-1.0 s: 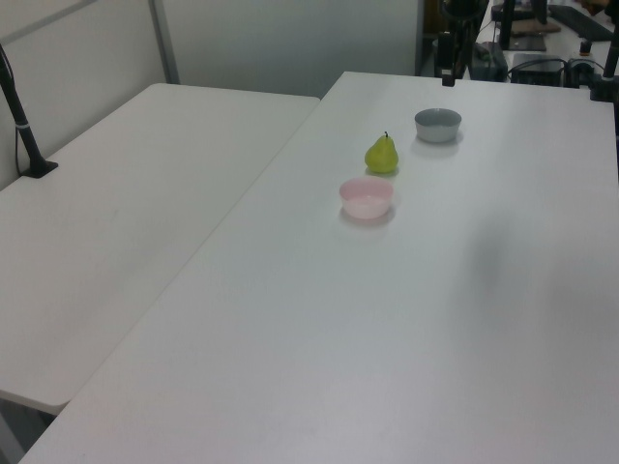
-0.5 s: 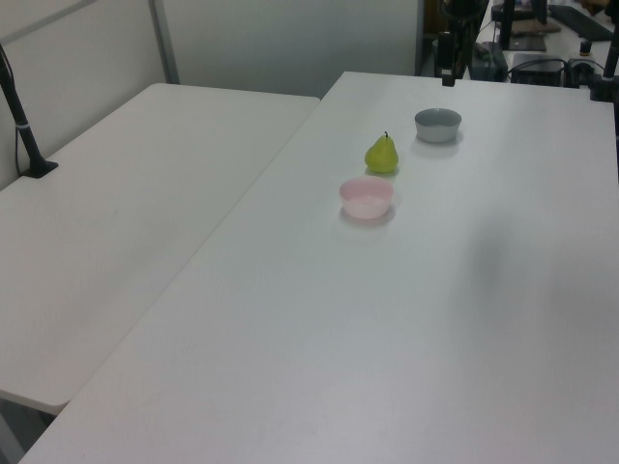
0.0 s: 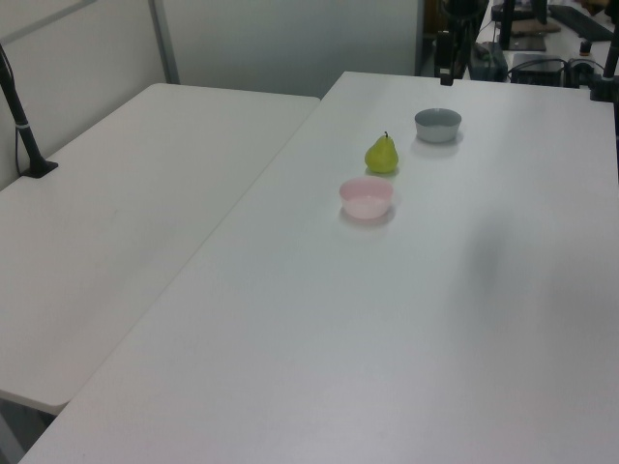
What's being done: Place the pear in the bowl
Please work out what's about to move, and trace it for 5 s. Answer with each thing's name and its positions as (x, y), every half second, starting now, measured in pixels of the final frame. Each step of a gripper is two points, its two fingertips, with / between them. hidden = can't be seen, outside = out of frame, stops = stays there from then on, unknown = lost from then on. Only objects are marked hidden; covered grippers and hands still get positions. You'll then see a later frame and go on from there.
green pear: (381, 157) (381, 157) (381, 157) (381, 157) (381, 157) (381, 157) (381, 156) (378, 151) (374, 135) (371, 116) (367, 123)
gripper: (463, 64)/(447, 85) (455, 66)/(444, 85) (439, 69)/(427, 88) (414, 96)/(400, 114) (397, 118)/(383, 137) (392, 134)/(378, 152) (390, 143)/(377, 162) (388, 147)/(378, 162) (382, 128)/(371, 142) (384, 98)/(373, 112) (374, 115)/(366, 130)

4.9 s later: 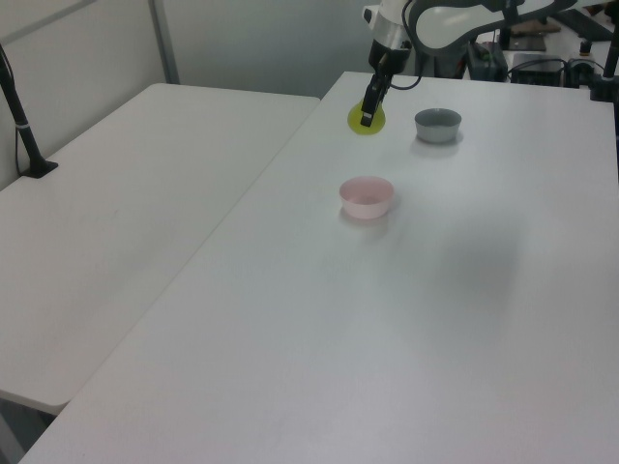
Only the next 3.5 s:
green pear: (367, 116) (368, 142) (368, 167) (366, 179) (368, 186) stops
gripper: (375, 110)/(366, 125) (372, 133)/(365, 150) (378, 160)/(372, 177) (371, 171)/(365, 189) (373, 166)/(365, 190) (370, 151)/(360, 175) (413, 96)/(402, 120) (460, 54)/(447, 74)

